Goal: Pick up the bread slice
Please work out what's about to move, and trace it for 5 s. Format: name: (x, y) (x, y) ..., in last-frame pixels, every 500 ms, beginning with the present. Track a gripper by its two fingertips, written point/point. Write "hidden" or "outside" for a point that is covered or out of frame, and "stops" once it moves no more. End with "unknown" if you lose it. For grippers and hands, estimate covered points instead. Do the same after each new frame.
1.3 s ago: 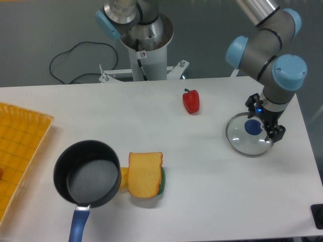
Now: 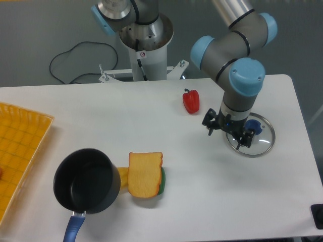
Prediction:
bread slice: (145, 174) (145, 174) (145, 174) (145, 174) (145, 174) (145, 174) (145, 174) (145, 175) (144, 175) (143, 175) (148, 165)
black saucepan with blue handle: (86, 184) (81, 185) (74, 182) (70, 180) (77, 180) (70, 168) (70, 172) (74, 175) (75, 175) (74, 173) (78, 174)
robot gripper: (210, 135)/(238, 149) (181, 150)/(211, 158) (155, 158)/(186, 165) (136, 164)/(166, 171) (138, 164)/(167, 171) (139, 163)/(169, 170) (139, 163)/(168, 170) (143, 165)/(164, 170) (148, 166)/(160, 168) (152, 165)/(156, 166) (158, 154)/(162, 155)

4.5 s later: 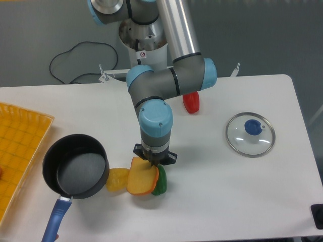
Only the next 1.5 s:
bread slice: (143, 175) (148, 165) (153, 155) (157, 145)
black saucepan with blue handle: (74, 173) (78, 174) (82, 175) (86, 175)
robot gripper: (152, 165)/(156, 166) (158, 154)/(162, 155) (163, 144)/(168, 145) (169, 133)/(173, 135)

